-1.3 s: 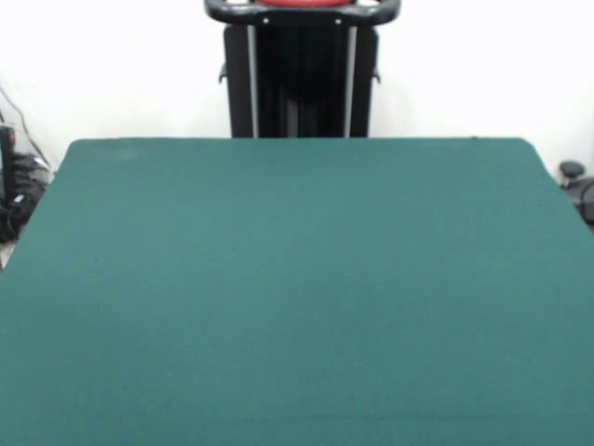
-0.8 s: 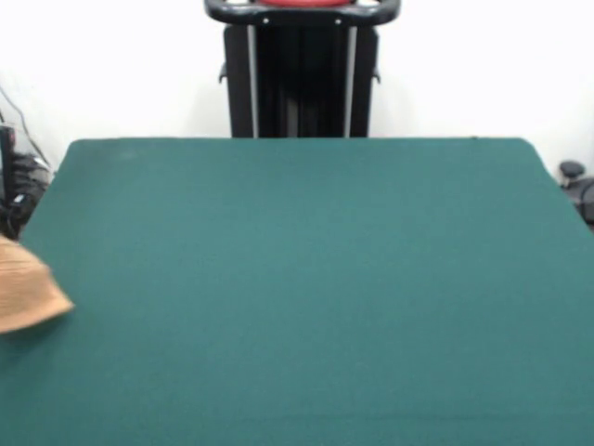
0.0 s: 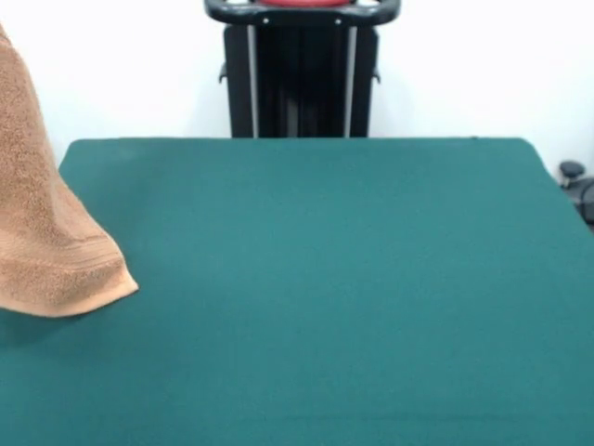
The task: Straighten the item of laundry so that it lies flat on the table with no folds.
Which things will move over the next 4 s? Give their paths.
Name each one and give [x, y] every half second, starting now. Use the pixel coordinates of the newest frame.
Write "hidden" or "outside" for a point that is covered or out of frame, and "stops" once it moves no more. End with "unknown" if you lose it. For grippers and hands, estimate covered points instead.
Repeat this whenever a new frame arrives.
orange towel: [30, 200] [32, 180] [91, 154] [218, 149] [301, 146] [374, 141] [338, 143] [228, 149] [174, 160]

